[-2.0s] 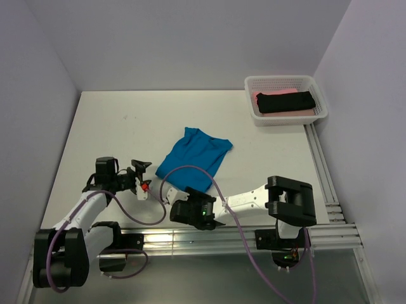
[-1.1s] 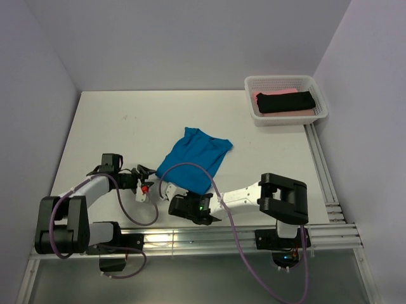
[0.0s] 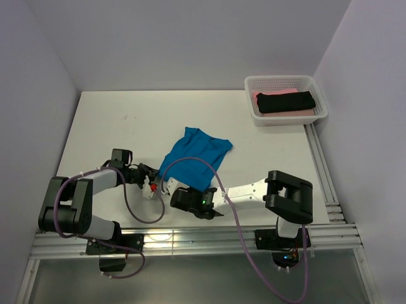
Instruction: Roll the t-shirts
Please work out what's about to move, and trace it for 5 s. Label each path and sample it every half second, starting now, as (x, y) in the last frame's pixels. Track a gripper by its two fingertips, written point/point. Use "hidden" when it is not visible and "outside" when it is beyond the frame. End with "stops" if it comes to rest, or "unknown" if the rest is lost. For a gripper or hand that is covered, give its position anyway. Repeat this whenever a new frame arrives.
blue t-shirt: (194, 159) (193, 163) (190, 171) (187, 175) (184, 177) (183, 179) (186, 176) (189, 173) (191, 170) stops
robot's left gripper: (159, 172)/(159, 173) (157, 176)/(157, 176) (151, 178)/(151, 178) (148, 180)/(148, 180) (144, 185)/(144, 185) (149, 178)/(149, 178) (155, 172)/(155, 172) (160, 165)/(160, 165) (164, 163)/(164, 163) stops
robot's right gripper: (197, 196)/(197, 196) (194, 201)/(194, 201) (189, 209)/(189, 209) (190, 209)/(190, 209) (187, 210)/(187, 210) (191, 208)/(191, 208) (197, 199)/(197, 199) (199, 195)/(199, 195) (204, 190)/(204, 190) (203, 192)/(212, 188) (199, 189)/(209, 182)

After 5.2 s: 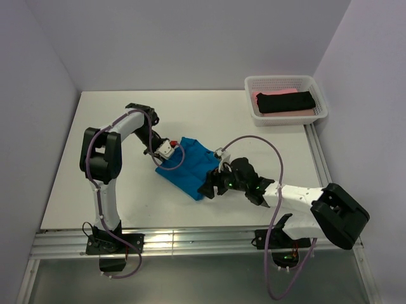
blue t-shirt: (192, 168) (192, 168) (191, 169) (187, 176) (184, 179) (184, 179) (182, 180) (181, 180) (180, 181) (181, 180) (183, 179)
robot's left gripper: (166, 162)/(166, 162) (166, 162)/(166, 162) (166, 161)/(166, 161) (156, 169)/(156, 169) (150, 172)/(150, 172) (156, 165)/(156, 165) (157, 164)/(157, 164) (146, 170)/(146, 170) (144, 170)/(144, 170) (150, 166)/(150, 166) (159, 161)/(159, 161)
robot's right gripper: (197, 190)/(207, 183) (193, 187)/(200, 182) (193, 188)/(193, 188) (184, 198)/(184, 198) (179, 202)/(179, 202) (186, 197)/(186, 197) (182, 197)/(182, 197) (172, 206)/(172, 206) (171, 205)/(171, 205) (178, 201)/(178, 201) (183, 197)/(183, 197)

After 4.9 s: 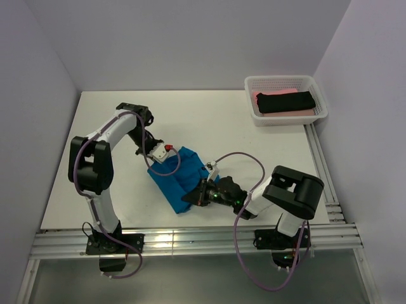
blue t-shirt: (182, 179) (187, 177) (188, 176) stops
robot's left gripper: (157, 162)/(157, 162) (167, 157)/(167, 157) (172, 160)/(171, 161) (171, 161)/(171, 161) (172, 161)/(171, 162) (172, 161)/(171, 162) (172, 161)/(171, 162) (172, 160)/(169, 165) (169, 150)/(158, 165) (142, 145)/(136, 166) (149, 162)/(147, 183)
robot's right gripper: (182, 198)/(182, 198) (190, 195)/(190, 195) (190, 195)/(190, 195) (192, 193)/(199, 193) (189, 197)/(201, 191) (172, 209)/(184, 196) (183, 205)/(191, 194) (192, 198)/(193, 197) (196, 200)/(197, 199) (195, 202)/(195, 200) (195, 203)/(196, 202)

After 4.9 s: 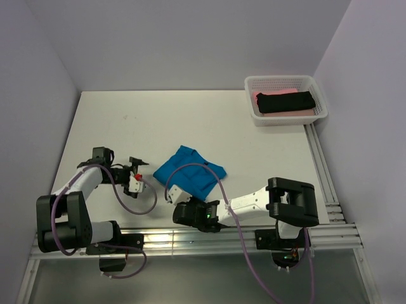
blue t-shirt: (190, 174) (190, 174) (190, 174) (190, 174) (190, 174) (190, 174) (190, 175) (187, 184) (185, 188) stops
robot's left gripper: (148, 165)/(146, 186) (154, 170)/(152, 191) (158, 159)/(156, 179) (161, 163)/(157, 181) (160, 167)/(156, 184) (162, 174)/(160, 182) (160, 180)/(160, 180) (156, 184)/(156, 185) (154, 183)/(154, 183) (156, 185)/(156, 185) (159, 184)/(159, 184)
robot's right gripper: (195, 203)/(196, 202) (195, 204)/(196, 203) (195, 204)/(196, 203) (196, 204)/(197, 203) (196, 204)/(197, 203) (196, 204)/(197, 203) (195, 205)/(196, 204) (190, 214)/(191, 213) (187, 216)/(188, 215) (189, 217)/(189, 217) (190, 217)/(191, 216)

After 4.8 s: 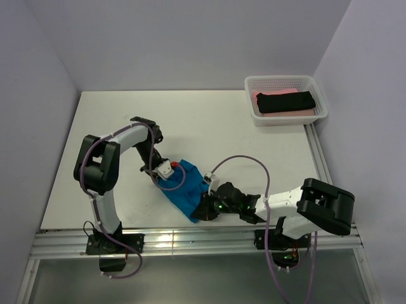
blue t-shirt: (190, 191) (181, 187) (177, 184) stops
robot's left gripper: (159, 183)/(159, 183) (153, 182)/(153, 182) (135, 183)/(135, 183) (143, 176)/(143, 176) (146, 177)/(146, 177) (146, 177)/(146, 177) (146, 177)/(146, 177) (147, 175)/(147, 175) (148, 172)/(148, 172) stops
robot's right gripper: (191, 216)/(192, 216) (184, 213)/(185, 213) (171, 208)/(172, 208) (175, 207)/(175, 207) (176, 207)/(178, 208) (184, 208)/(194, 207) (178, 212)/(194, 201) (170, 212)/(184, 199) (164, 212)/(176, 198) (162, 210)/(174, 199) (170, 203)/(172, 201)

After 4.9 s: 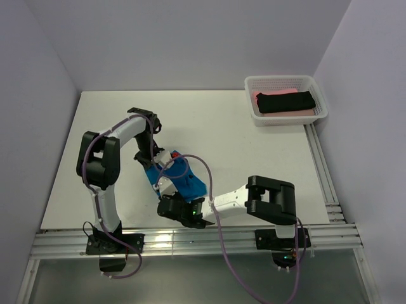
blue t-shirt: (175, 181) (176, 185) (179, 189) (181, 188) (184, 187) (183, 187) (169, 185) (157, 185) (160, 186) (162, 185) (163, 184)
robot's left gripper: (148, 170)/(148, 170) (149, 172)/(149, 172) (154, 174)/(154, 174) (161, 172)/(161, 172) (168, 168)/(168, 168) (169, 168)/(169, 168) (144, 171)/(144, 171) (134, 170)/(134, 170) (144, 170)/(144, 170) (149, 170)/(149, 170) (149, 170)/(149, 170)
robot's right gripper: (170, 203)/(171, 201) (173, 209)/(175, 207) (177, 213)/(179, 212) (181, 211)/(182, 210) (181, 209)/(183, 209) (182, 210)/(184, 209) (167, 206)/(169, 205) (162, 206)/(164, 204) (164, 207)/(165, 207) (165, 206)/(167, 206) (173, 212)/(178, 211)

